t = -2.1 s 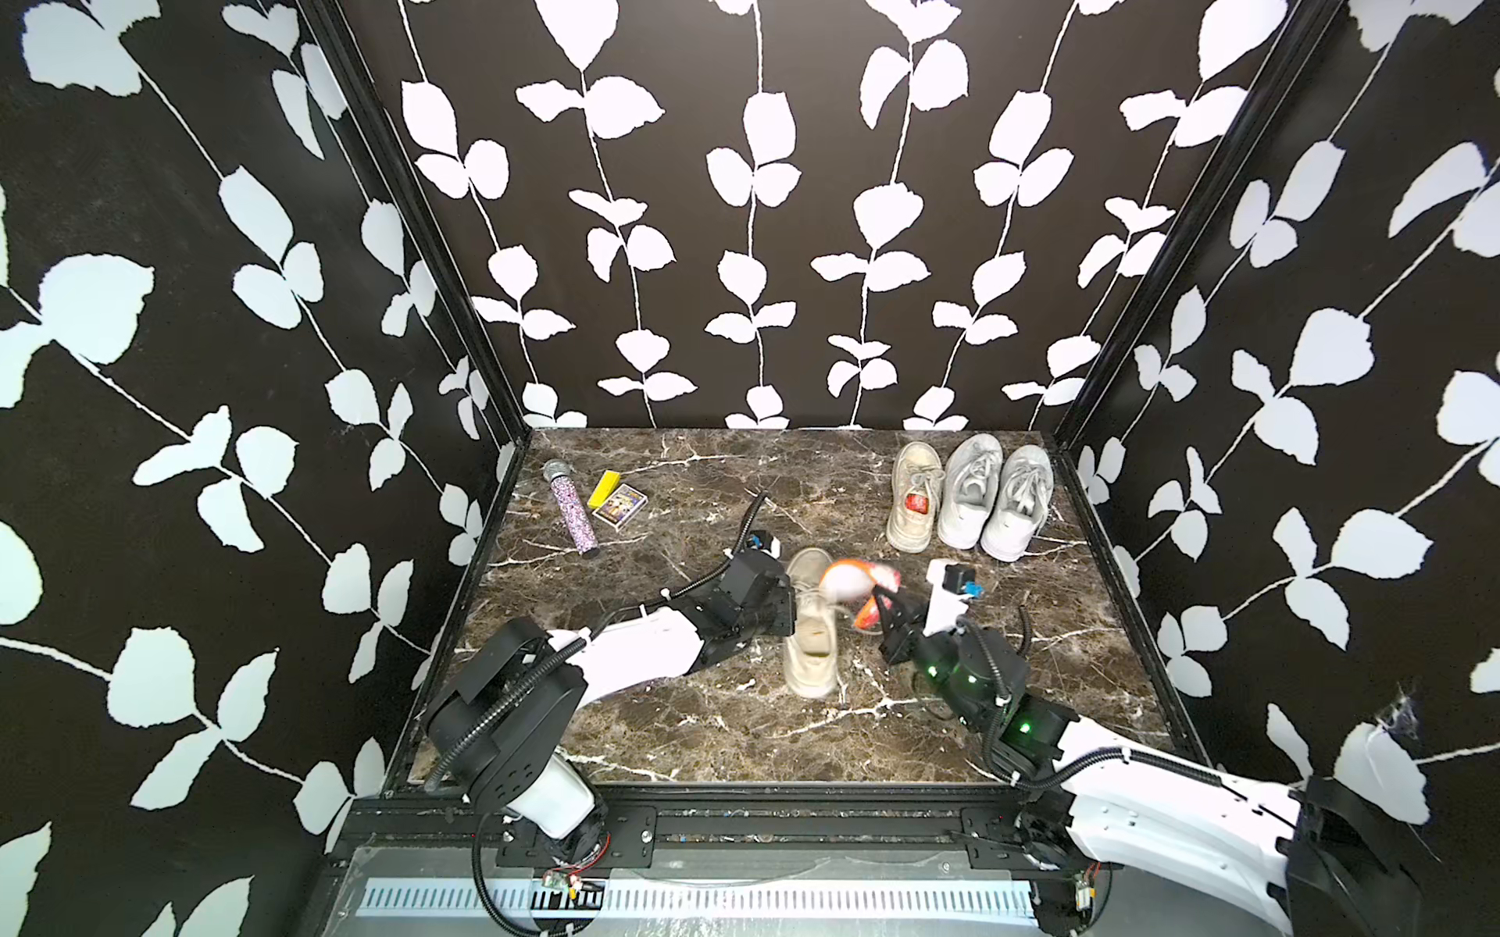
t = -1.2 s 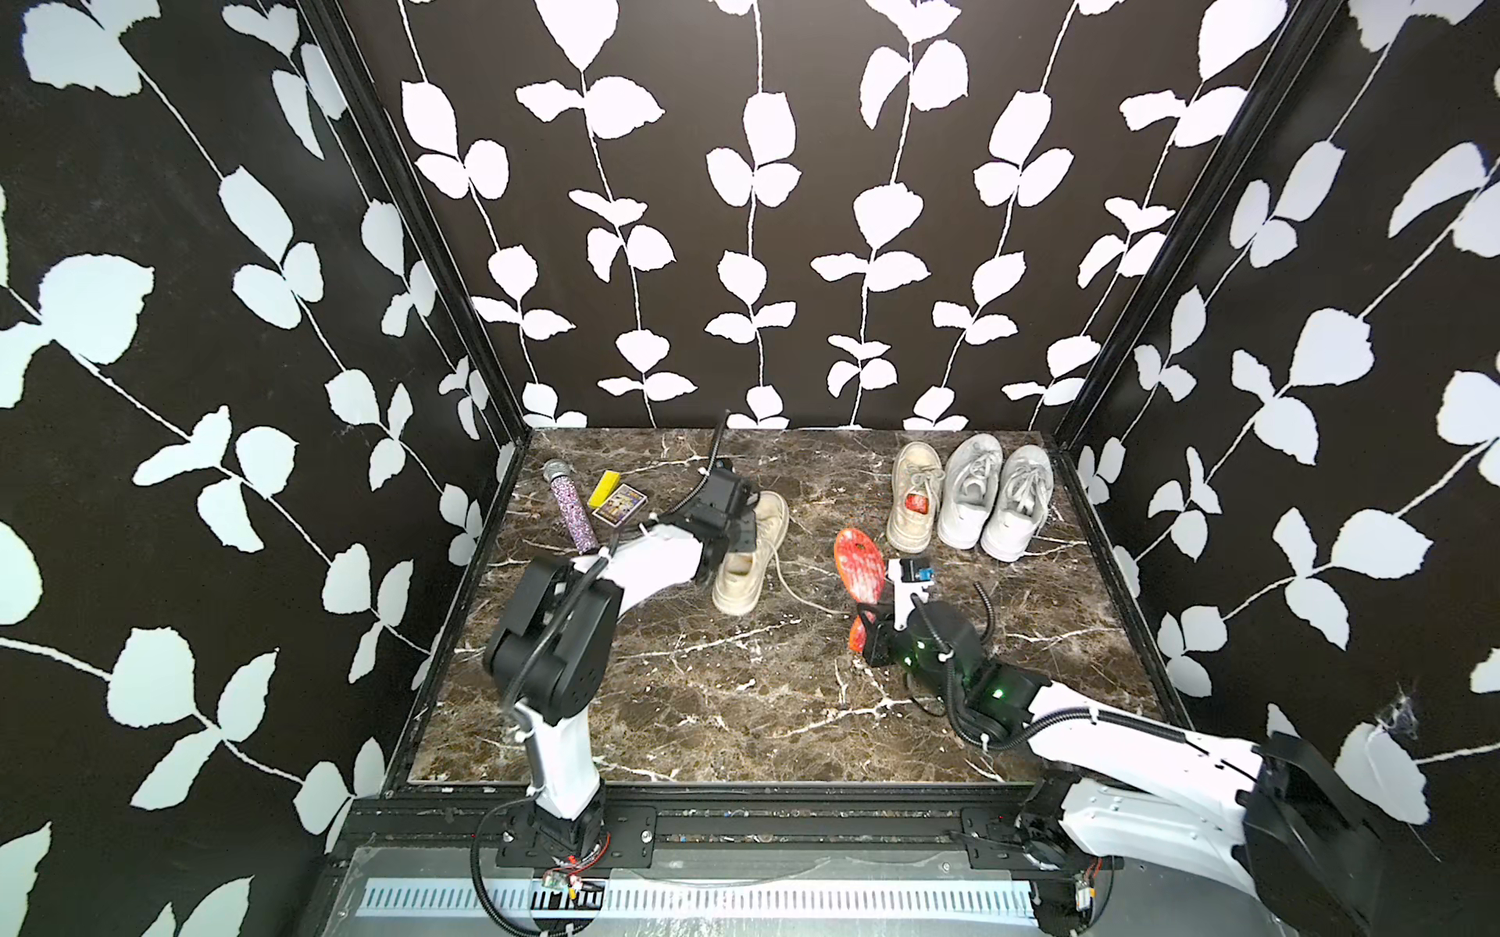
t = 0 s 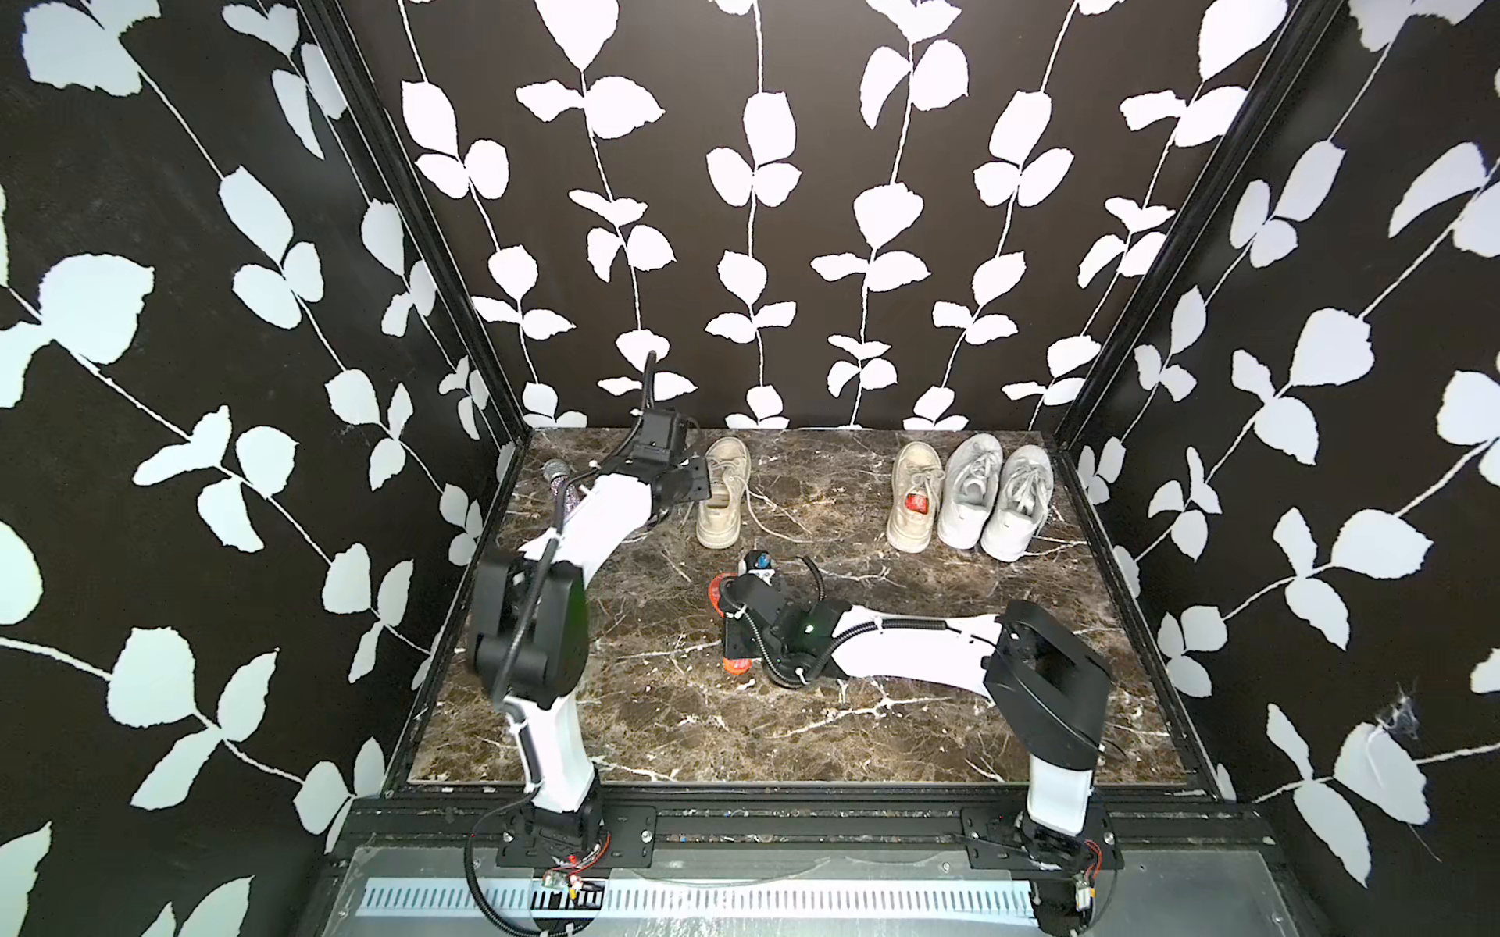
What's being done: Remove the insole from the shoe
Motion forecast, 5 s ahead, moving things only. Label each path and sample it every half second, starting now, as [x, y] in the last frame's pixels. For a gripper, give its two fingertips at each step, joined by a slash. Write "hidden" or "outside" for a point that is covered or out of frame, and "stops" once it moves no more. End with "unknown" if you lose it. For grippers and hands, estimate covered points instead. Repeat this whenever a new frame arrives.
beige lace-up shoe: [914, 497] [914, 497] [914, 497] [914, 497] [914, 497] [912, 499] [903, 514] [894, 528] [875, 562] [849, 609] [849, 618]
left gripper: [694, 499]/[710, 492] [682, 530]/[699, 520] [670, 560]/[689, 548] [706, 596]/[722, 577] [745, 631]/[755, 607] [755, 632]/[767, 606] [756, 627]/[767, 601] [757, 623]/[768, 597] [759, 622]/[771, 595] [763, 623]/[775, 595] [793, 636]/[802, 610]
right gripper: [724, 625]/[727, 611] [757, 621]/[759, 602] [789, 616]/[791, 593] [845, 583]/[848, 558] [897, 514]/[903, 494] [894, 504]/[903, 494] [886, 516]/[895, 507] [877, 529]/[887, 520] [859, 568]/[866, 558] [833, 624]/[838, 612] [850, 629]/[848, 605]

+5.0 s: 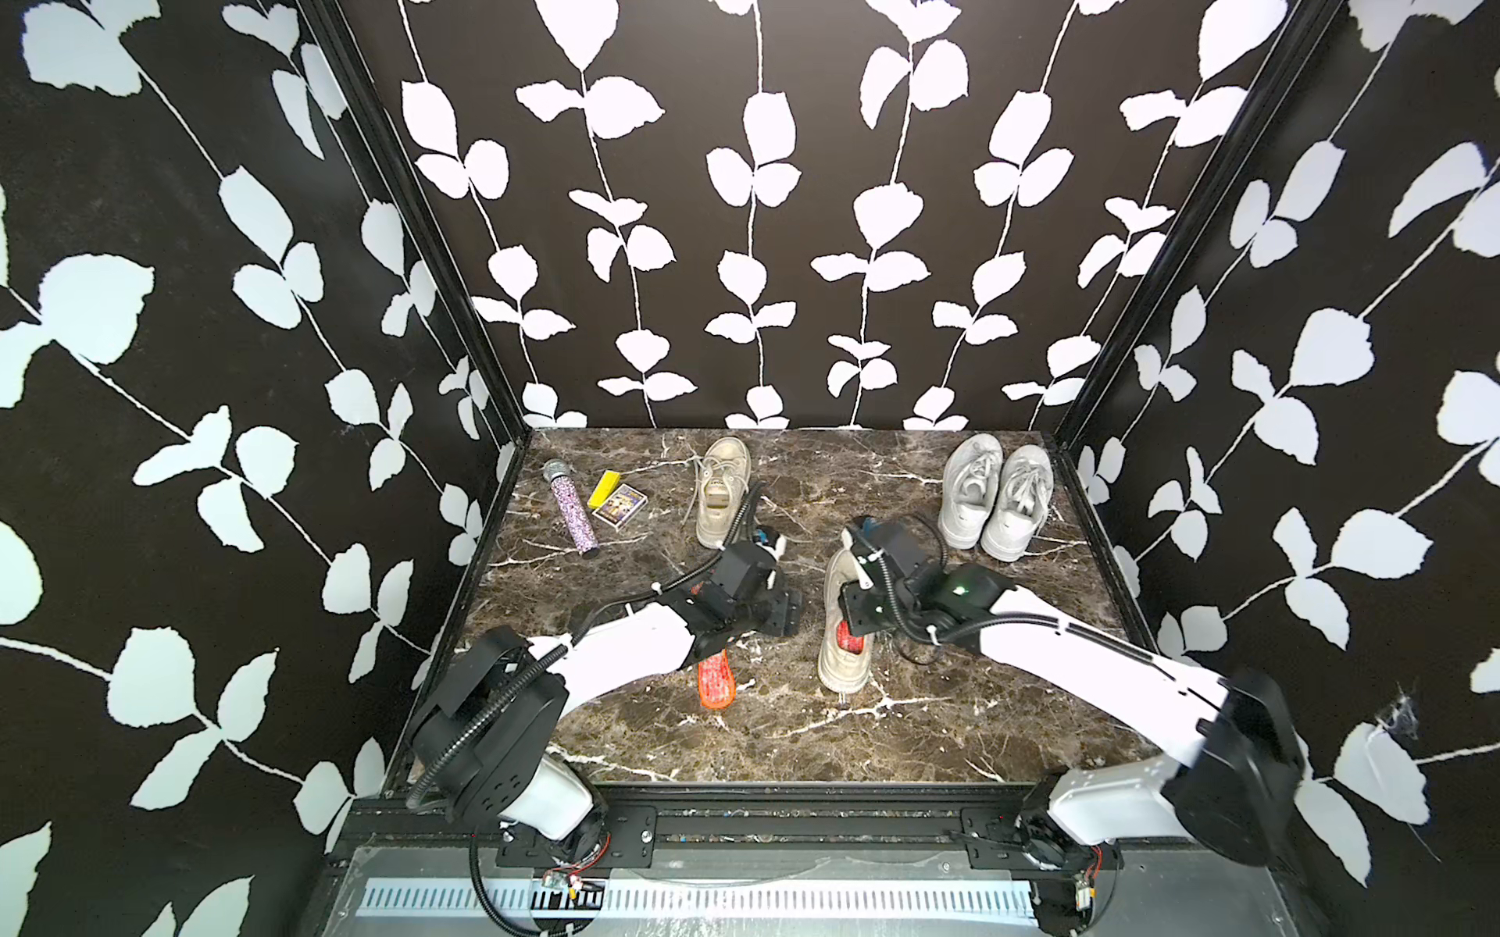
left gripper: [790, 635]/[799, 609] [825, 645]/[839, 621] stops
right gripper: [846, 628]/[844, 604] [894, 640]/[891, 614] [880, 641]/[878, 616] [861, 635]/[858, 612] [853, 630]/[851, 608] [855, 642]/[852, 618] stops

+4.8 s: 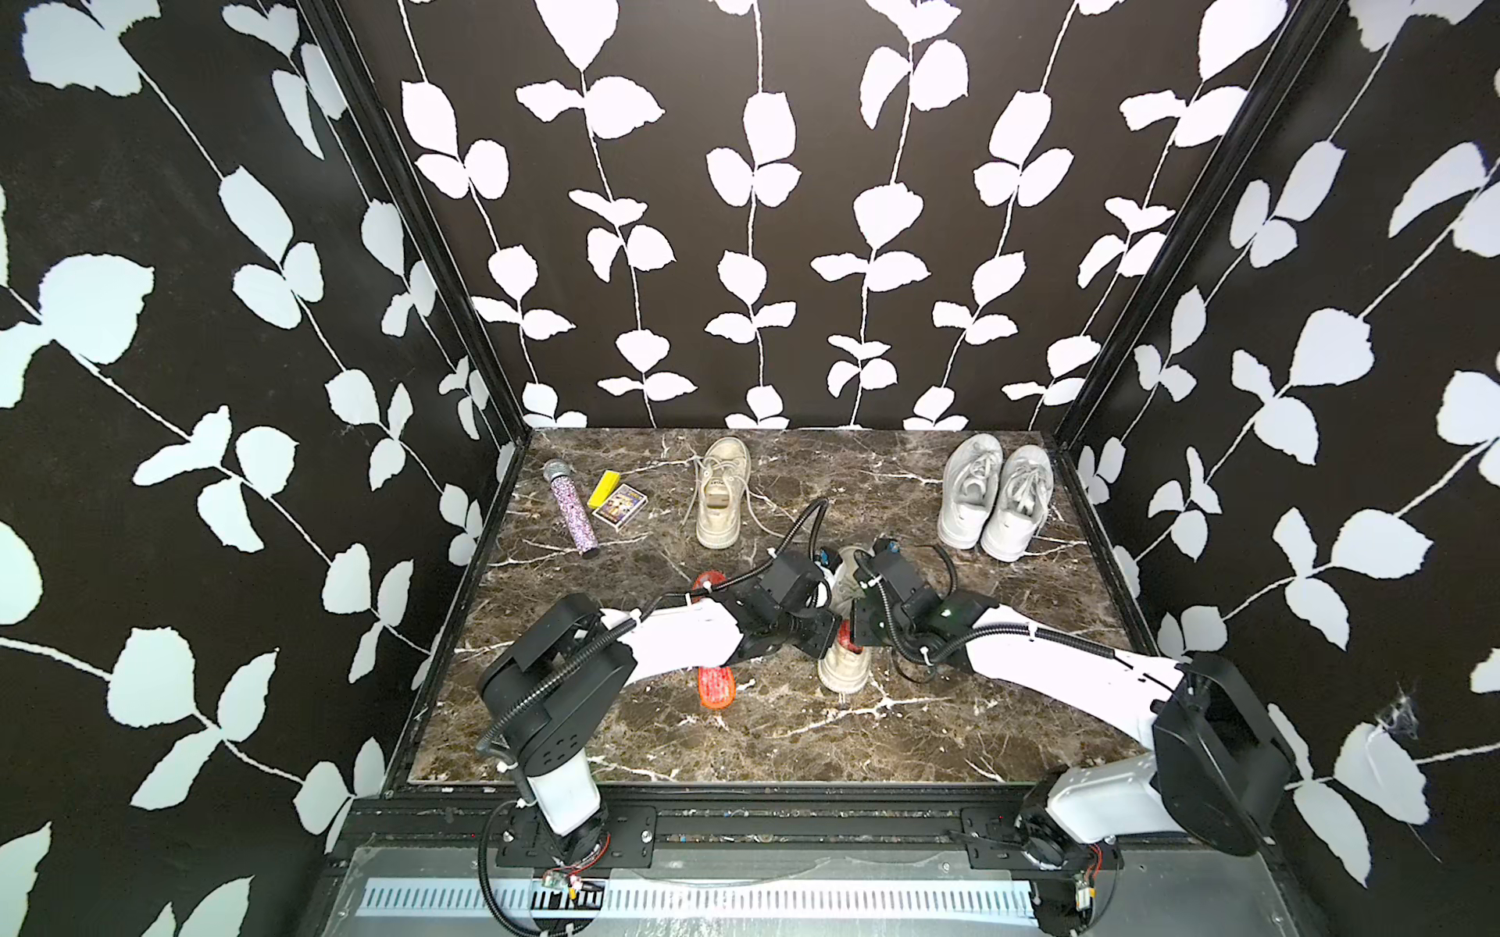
right gripper: [855, 635]/[853, 623] [857, 633]/[854, 620] [850, 635]/[847, 618] [847, 634]/[844, 618] [855, 629]/[853, 617] [886, 624]/[886, 613] [916, 616]/[916, 607] [941, 607]/[941, 596] [923, 587]/[922, 570] [897, 587]/[895, 566] [876, 604]/[874, 583]

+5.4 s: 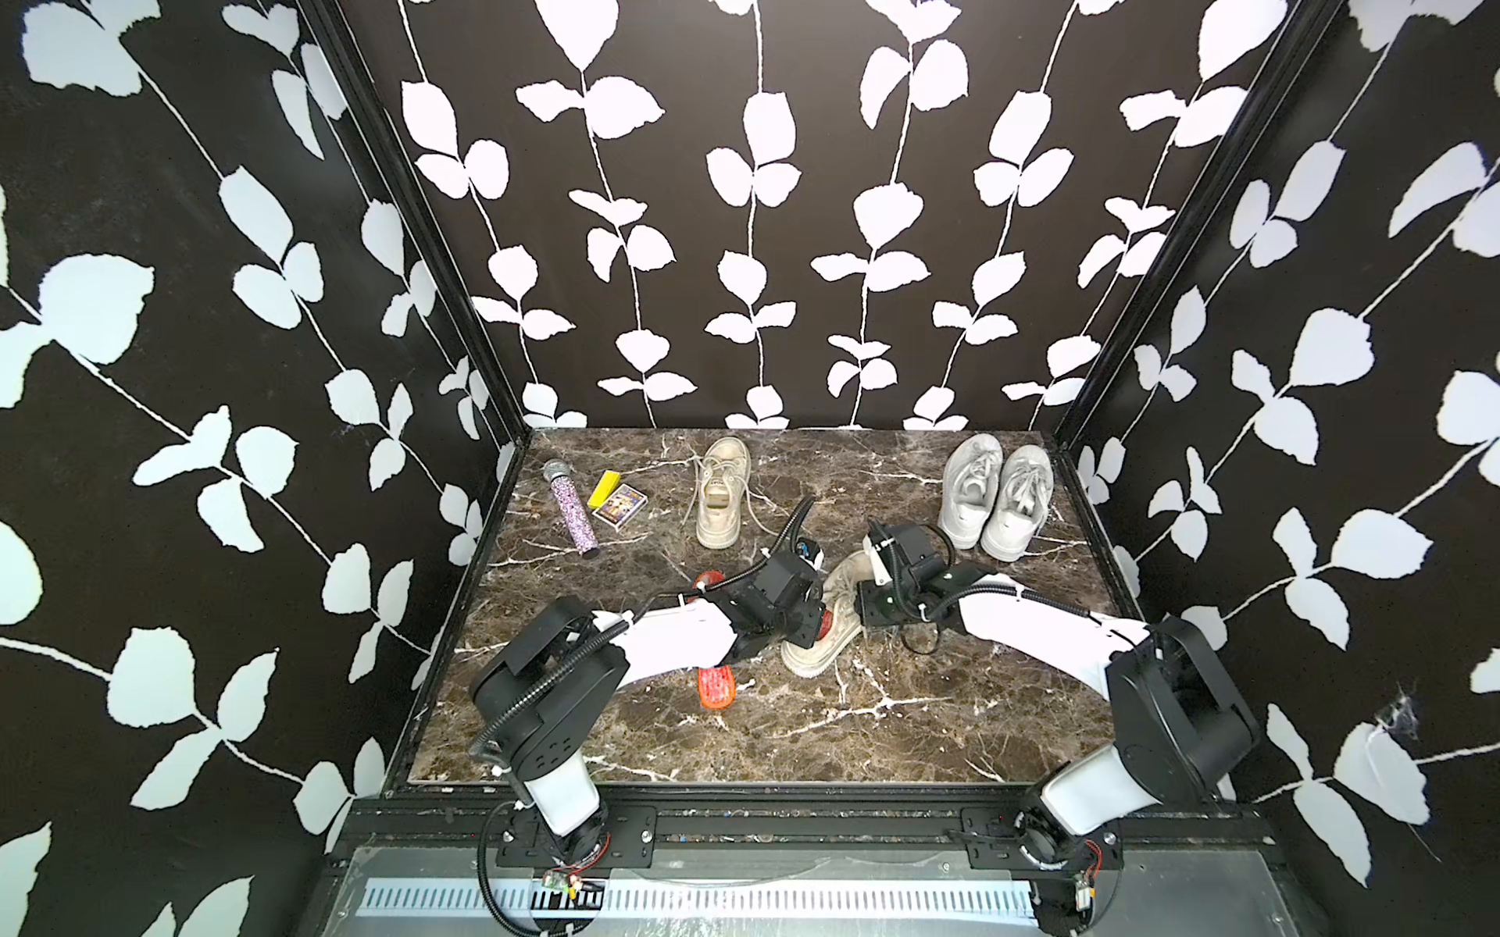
right gripper: [860, 618]/[858, 597] [865, 615]/[864, 599] [870, 611]/[870, 600] [886, 604]/[886, 595] [933, 593]/[933, 583] [903, 604]/[902, 586] [876, 612]/[873, 589] [863, 613]/[858, 590] [851, 616]/[846, 593] [839, 614]/[837, 597] [839, 611]/[837, 597]

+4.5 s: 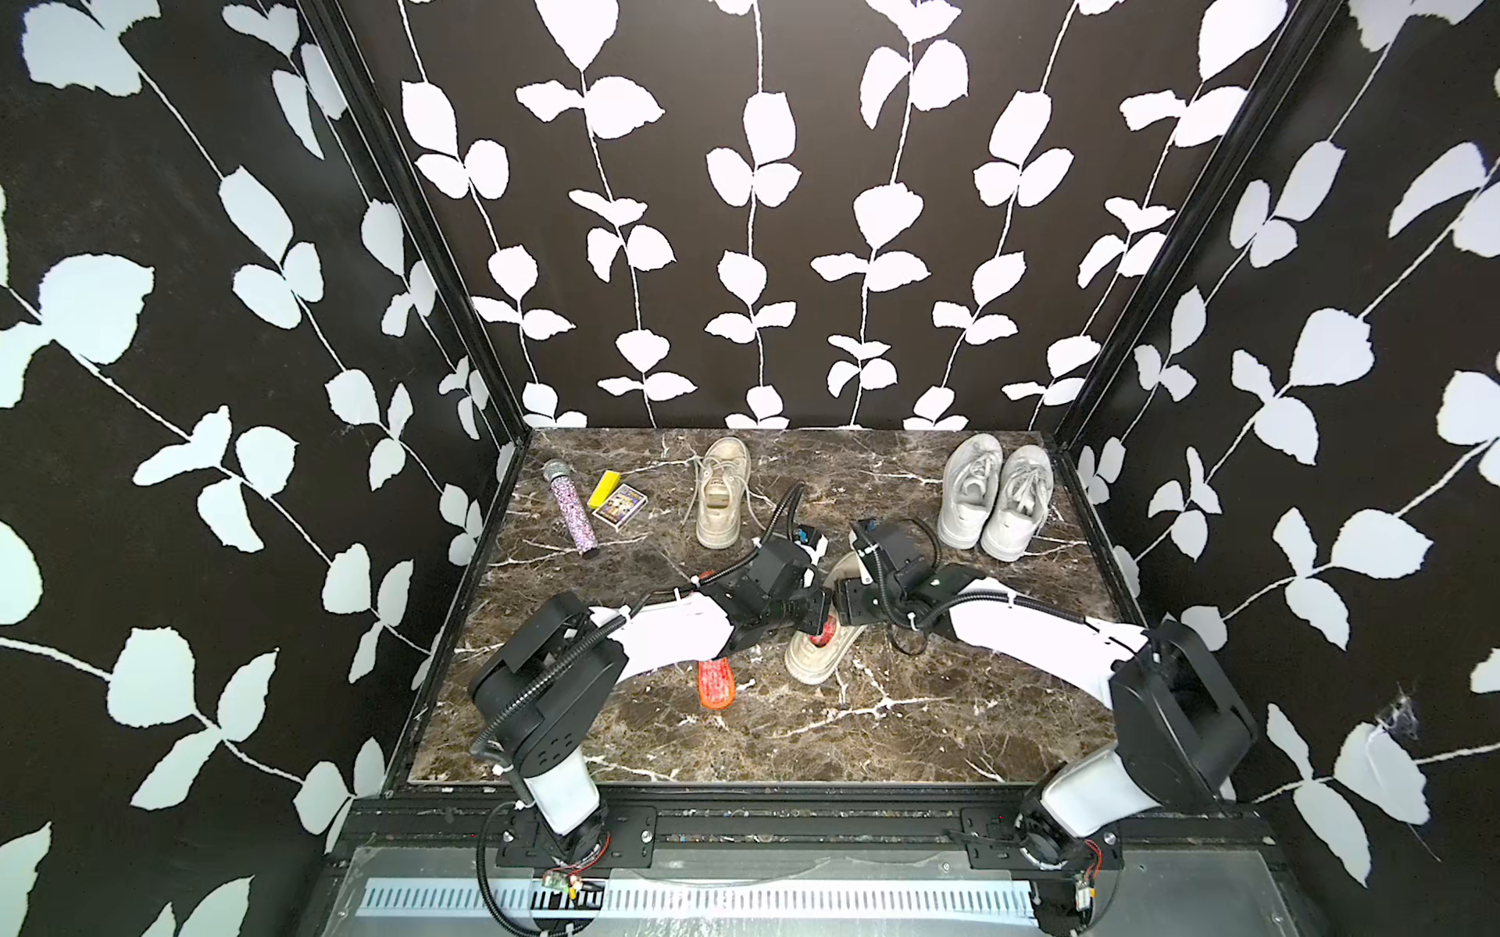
right gripper: [839, 614]/[837, 597] [839, 611]/[837, 597] [838, 597]/[836, 585] [834, 594]/[833, 582] [836, 587]/[836, 576] [846, 584]/[846, 572] [848, 604]/[847, 587] [835, 591]/[835, 580] [825, 563]/[825, 551] [821, 524]/[821, 510] [848, 588]/[846, 567]

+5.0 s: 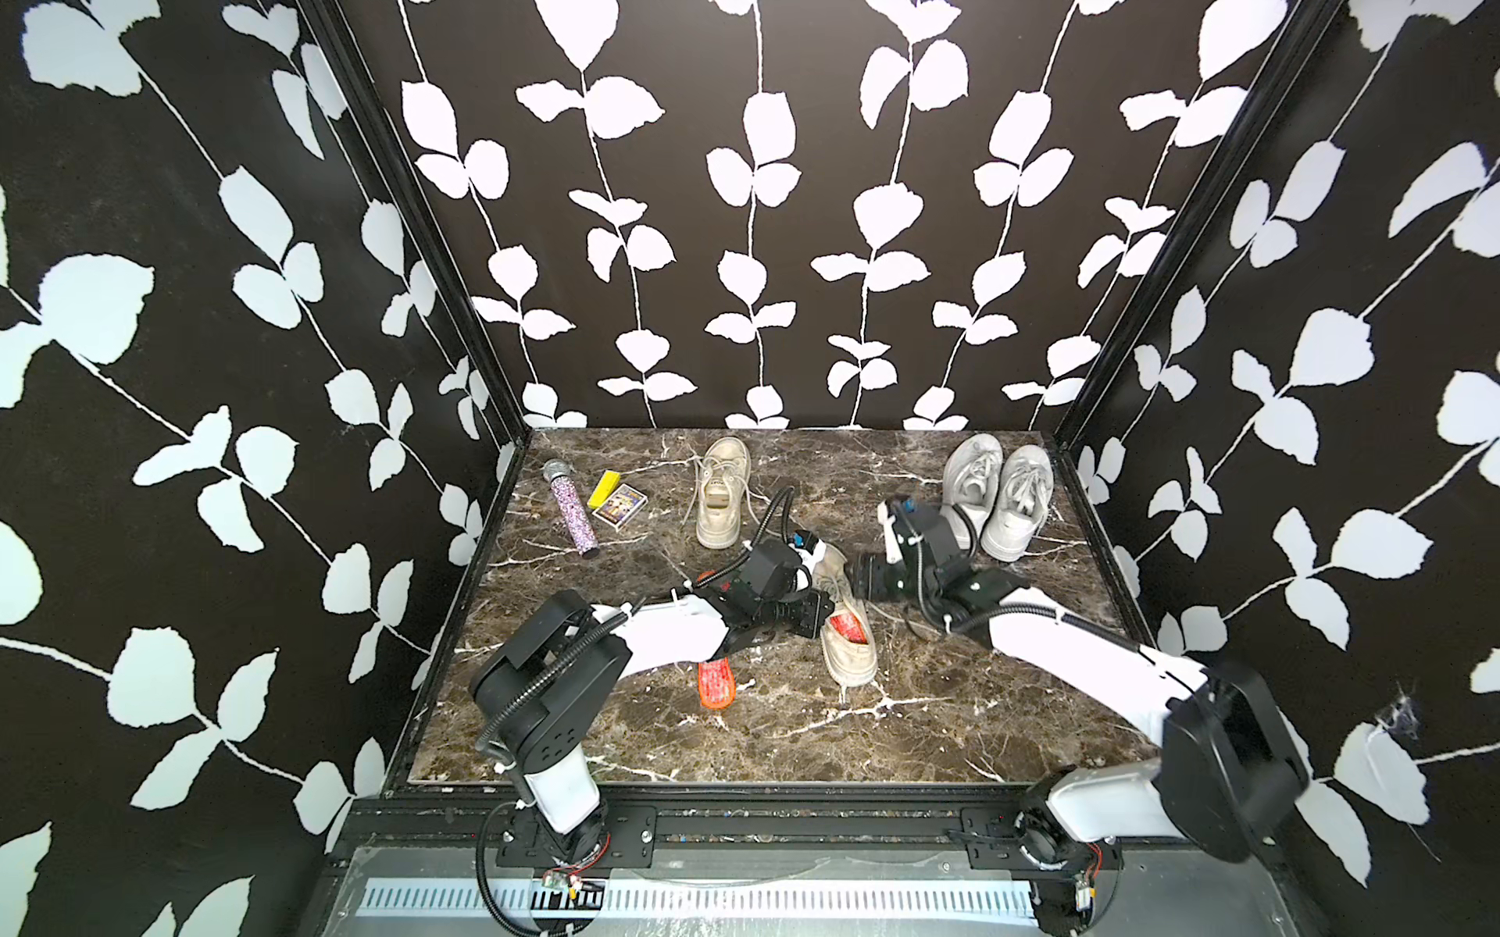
left gripper: [823, 623]/[832, 611] [823, 623]/[832, 611] [810, 627]/[819, 609] [797, 632]/[804, 607] [782, 615]/[793, 587] [840, 627]/[857, 604] [839, 634]/[860, 613] [827, 634]/[848, 610] stops
right gripper: [848, 588]/[846, 567] [851, 628]/[846, 607] [860, 623]/[856, 606] [870, 617]/[867, 605] [863, 605]/[861, 596] [865, 607]/[862, 598] [865, 609]/[862, 599] [868, 609]/[866, 598] [886, 618]/[886, 602] [891, 621]/[888, 600] [867, 618]/[862, 600]

